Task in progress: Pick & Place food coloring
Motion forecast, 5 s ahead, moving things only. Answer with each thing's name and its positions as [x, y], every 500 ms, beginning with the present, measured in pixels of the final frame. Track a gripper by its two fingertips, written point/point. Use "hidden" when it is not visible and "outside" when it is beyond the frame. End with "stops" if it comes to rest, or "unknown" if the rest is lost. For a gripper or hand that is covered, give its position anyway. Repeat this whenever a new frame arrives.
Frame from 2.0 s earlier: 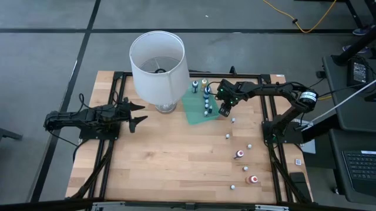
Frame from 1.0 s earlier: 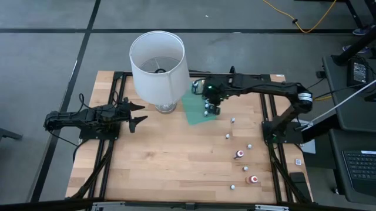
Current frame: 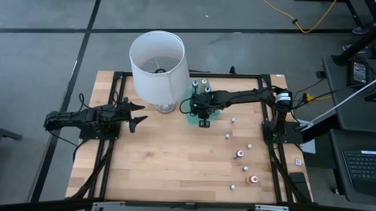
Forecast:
robot's right gripper: [200, 115]/[200, 113] [200, 117]/[200, 114] [201, 118]/[201, 116] [201, 117]/[202, 112] [212, 112]/[214, 107] [228, 116]/[231, 113] [230, 118]/[237, 111] [229, 123]/[236, 118] [230, 122]/[235, 119] [232, 121]/[233, 120] [220, 111]/[221, 109]

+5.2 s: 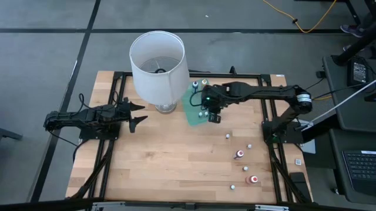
robot's right gripper: [210, 108]/[210, 106] [202, 108]/[202, 106] [203, 110]/[203, 108] [203, 112]/[203, 109] [204, 111]/[204, 106] [207, 109]/[210, 102] [218, 122]/[227, 114] [225, 139]/[233, 132] [223, 140]/[230, 133] [225, 138]/[228, 136] [219, 134]/[220, 132]

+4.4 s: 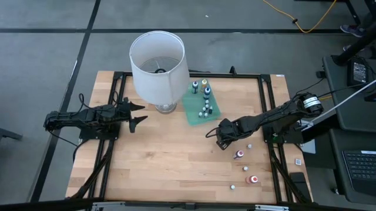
robot's right gripper: [225, 139]/[229, 135] [221, 136]/[223, 135] [202, 118]/[202, 116] [198, 116]/[198, 114] [198, 120]/[198, 117] [199, 122]/[199, 117] [197, 118]/[198, 112] [217, 116]/[224, 108] [242, 134]/[247, 126] [250, 146]/[252, 136] [250, 150]/[253, 141]

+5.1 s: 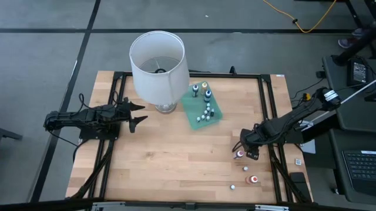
robot's right gripper: [249, 151]/[252, 142] [248, 149]/[251, 141] [250, 148]/[251, 145] [248, 142]/[249, 140] [226, 124]/[227, 121] [215, 114]/[215, 112] [214, 117]/[214, 115] [214, 119]/[214, 116] [213, 118]/[212, 110] [216, 119]/[221, 109] [233, 132]/[243, 125]

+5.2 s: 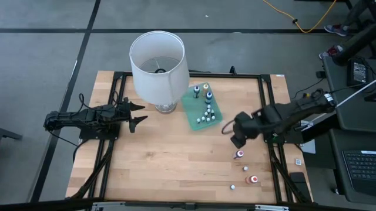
robot's right gripper: [236, 141]/[247, 134] [242, 162]/[254, 155] [239, 169]/[251, 164] [239, 170]/[249, 165] [240, 171]/[249, 167] [242, 170]/[247, 168] [244, 170]/[246, 170] [252, 161]/[254, 160] [239, 132]/[240, 130] [221, 114]/[222, 112] [213, 113]/[214, 111]

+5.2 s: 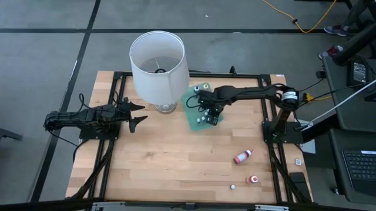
robot's right gripper: [212, 114]/[213, 112] [211, 117]/[212, 114] [213, 113]/[215, 108] [214, 127]/[215, 115] [228, 162]/[224, 147] [239, 188]/[234, 173] [236, 193]/[231, 178] [234, 192]/[231, 179] [233, 189]/[232, 184] [225, 173]/[224, 170] [202, 139]/[202, 137]

